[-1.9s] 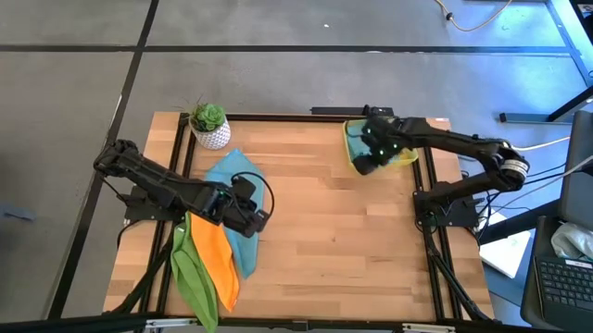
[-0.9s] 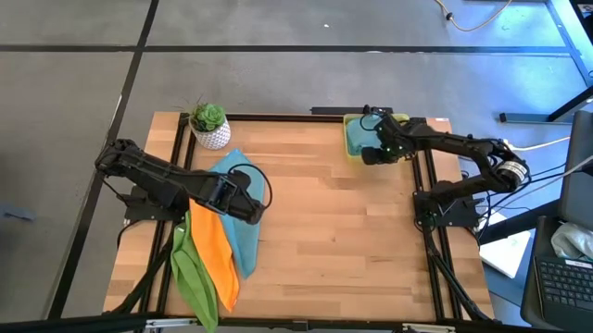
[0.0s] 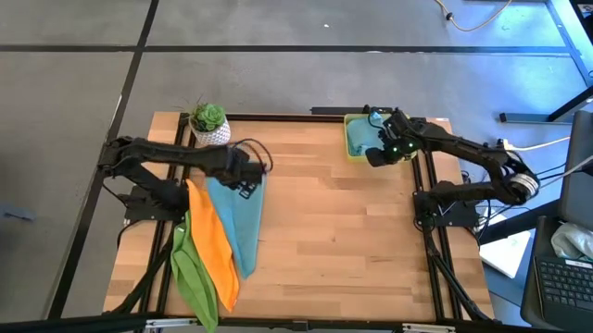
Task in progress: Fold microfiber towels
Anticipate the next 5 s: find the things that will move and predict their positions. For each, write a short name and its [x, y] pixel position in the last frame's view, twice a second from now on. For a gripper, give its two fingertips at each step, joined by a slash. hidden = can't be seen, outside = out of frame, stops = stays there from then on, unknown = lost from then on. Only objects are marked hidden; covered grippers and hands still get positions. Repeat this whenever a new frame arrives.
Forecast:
blue microfiber towel: [236, 205] [236, 205] [236, 205] [236, 205] [236, 205] [236, 205] [236, 205] [236, 205] [236, 205] [246, 205] [257, 205]
robot's left gripper: [231, 178]/[233, 179] [232, 171]/[232, 173] [234, 168]/[235, 170] [230, 170]/[229, 174] [231, 174]/[229, 179] [230, 174]/[228, 179] [235, 174]/[233, 180] [232, 175]/[229, 180] [225, 174]/[225, 175] [246, 154]/[246, 154] [257, 148]/[257, 148]
robot's right gripper: [371, 164]/[374, 163] [368, 159]/[370, 158] [358, 161]/[360, 161] [353, 170]/[356, 168] [352, 171]/[356, 169] [352, 169]/[356, 168] [352, 169]/[356, 168] [352, 168]/[356, 166] [347, 155]/[350, 154] [339, 149]/[340, 147] [300, 155]/[301, 150]

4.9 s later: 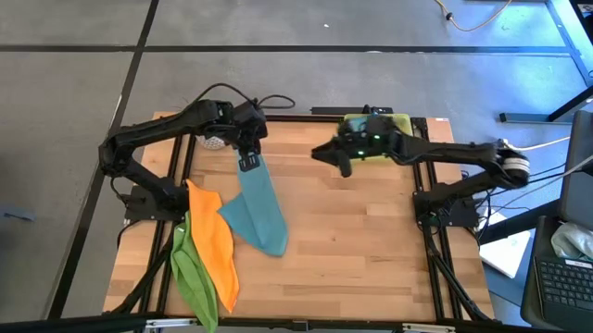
blue microfiber towel: [257, 205] [257, 204] [260, 191] [257, 174] [262, 173] [263, 174] [273, 170] [275, 169] stops
robot's left gripper: [256, 148]/[256, 148] [261, 143]/[261, 143] [266, 133]/[266, 133] [266, 116]/[266, 116] [268, 115]/[268, 115] [269, 125]/[269, 125] [271, 126]/[271, 126] [268, 128]/[268, 128] [270, 127]/[270, 127] [271, 119]/[271, 119] [261, 99]/[261, 99]
robot's right gripper: [310, 156]/[311, 151] [274, 170]/[274, 163] [272, 173]/[274, 165] [285, 185]/[288, 178] [289, 187]/[292, 179] [280, 158]/[279, 146] [275, 141]/[276, 129] [279, 141]/[280, 129] [273, 147]/[274, 136] [271, 151]/[271, 151] [272, 156]/[273, 151]

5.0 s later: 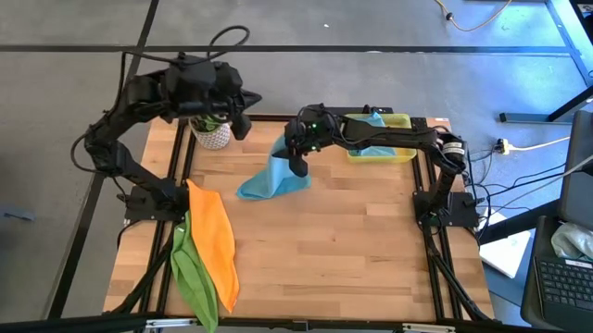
blue microfiber towel: [278, 172] [284, 171] [291, 171] [297, 170] [301, 171] [304, 172] [308, 173] [311, 172] [314, 170] [310, 176] [305, 184]
robot's left gripper: [261, 99]/[261, 99] [262, 109]/[262, 109] [274, 110]/[273, 113] [292, 131]/[288, 134] [301, 152]/[297, 155] [302, 170]/[297, 172] [302, 174]/[298, 175] [294, 164]/[294, 164] [289, 170]/[289, 170] [260, 159]/[260, 159] [263, 164]/[263, 164]
robot's right gripper: [272, 156]/[273, 151] [277, 161]/[277, 160] [299, 161]/[299, 161] [308, 150]/[307, 150] [308, 149]/[308, 149] [313, 148]/[312, 148] [314, 152]/[313, 151] [319, 160]/[318, 159] [312, 160]/[312, 160] [311, 152]/[310, 149] [327, 175]/[332, 165]

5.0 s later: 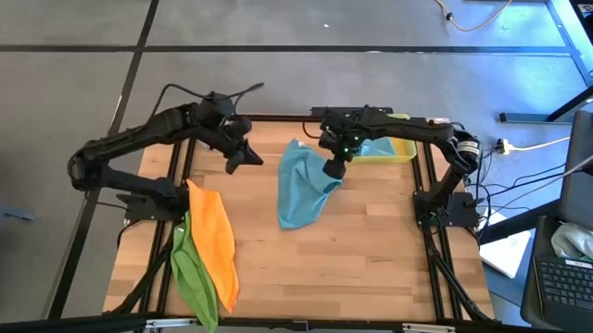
blue microfiber towel: [305, 184] [304, 185] [304, 185] [284, 186] [272, 186] [271, 185] [271, 184] [273, 181] [276, 171] stops
robot's left gripper: [263, 164]/[263, 164] [280, 178]/[280, 178] [282, 182]/[282, 182] [243, 181]/[243, 181] [246, 165]/[246, 165] [254, 165]/[254, 165] [254, 175]/[254, 175] [254, 178]/[254, 178] [252, 174]/[252, 174] [254, 167]/[254, 167] [278, 177]/[278, 177]
robot's right gripper: [327, 175]/[332, 165] [333, 169]/[337, 160] [348, 166]/[351, 158] [338, 162]/[342, 154] [318, 180]/[318, 171] [306, 183]/[306, 175] [309, 178]/[310, 171] [308, 149]/[308, 149] [306, 121]/[308, 117] [307, 166]/[311, 160] [318, 172]/[320, 168]

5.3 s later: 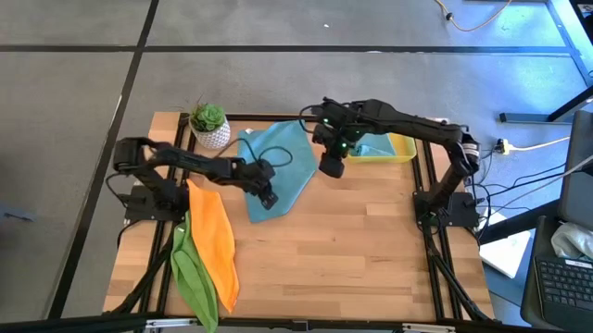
blue microfiber towel: [277, 169] [271, 168] [264, 167] [263, 166] [262, 166] [260, 163] [259, 161] [259, 160] [266, 166] [274, 173] [294, 193]
robot's left gripper: [273, 195]/[273, 195] [253, 196]/[253, 196] [253, 180]/[253, 180] [260, 165]/[260, 165] [263, 158]/[263, 158] [262, 158]/[262, 158] [257, 152]/[257, 152] [264, 170]/[264, 170] [264, 165]/[264, 165] [257, 149]/[257, 149] [252, 141]/[252, 141]
robot's right gripper: [320, 169]/[321, 164] [328, 187]/[328, 183] [306, 181]/[307, 179] [298, 178]/[303, 176] [295, 175]/[299, 175] [277, 149]/[279, 149] [283, 152]/[285, 153] [274, 137]/[276, 137] [263, 123]/[264, 124] [275, 147]/[274, 147] [286, 154]/[285, 154]

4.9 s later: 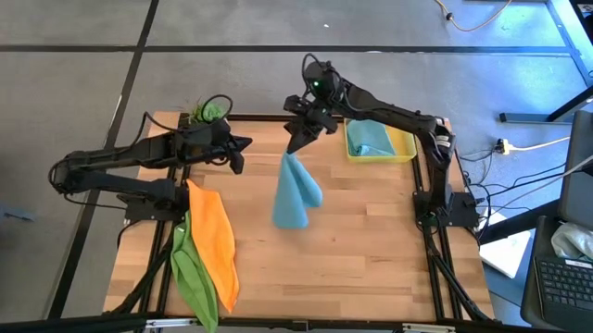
blue microfiber towel: [295, 193] [292, 192] [292, 191] [292, 191] [292, 191] [292, 191] [292, 191] [292, 191] [292, 191] [292, 192] [280, 188]
robot's left gripper: [252, 141]/[252, 141] [251, 142]/[251, 142] [249, 148]/[249, 148] [261, 165]/[261, 166] [274, 175]/[277, 178] [278, 173]/[278, 173] [275, 160]/[275, 160] [264, 170]/[268, 173] [269, 173]/[274, 176] [270, 175]/[273, 177] [262, 168]/[262, 168]
robot's right gripper: [289, 154]/[288, 154] [302, 162]/[302, 161] [316, 163]/[322, 149] [325, 201]/[330, 192] [335, 202]/[339, 195] [348, 202]/[353, 195] [338, 196]/[341, 188] [335, 195]/[339, 187] [335, 196]/[338, 189] [335, 196]/[338, 189] [322, 185]/[325, 177]

